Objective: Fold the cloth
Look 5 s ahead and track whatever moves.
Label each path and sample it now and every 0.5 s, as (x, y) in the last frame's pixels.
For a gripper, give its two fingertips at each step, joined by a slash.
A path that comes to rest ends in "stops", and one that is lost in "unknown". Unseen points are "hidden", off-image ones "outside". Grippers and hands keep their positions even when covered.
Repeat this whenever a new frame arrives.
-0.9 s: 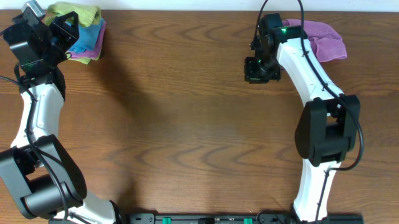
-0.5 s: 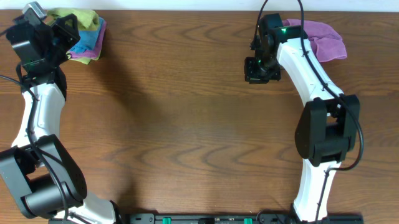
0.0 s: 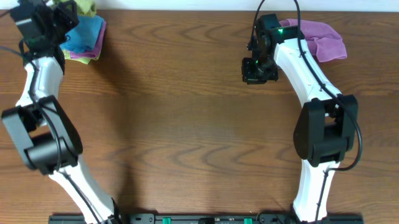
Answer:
folded green cloth: (74, 6) (78, 12) (79, 20) stops
robot's left gripper: outside (73, 17)/(74, 16) (77, 37)/(84, 18) (73, 52)/(80, 30) (54, 72)/(78, 52) (77, 129)/(115, 127) (85, 138)/(121, 136) (90, 139)/(126, 140) (119, 135)/(149, 143) stops
robot's right gripper: (248, 82)/(248, 82) (248, 83)/(248, 83) (245, 83)/(245, 83) (245, 87)/(245, 87) (237, 78)/(267, 77) (269, 111)/(307, 105) (279, 151)/(316, 143) stops

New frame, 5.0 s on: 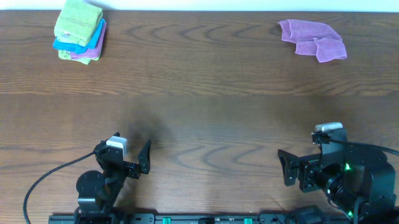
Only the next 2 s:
robot's right gripper: (279, 151)/(316, 144) (290, 141)/(328, 140) (278, 153)/(310, 155) stops

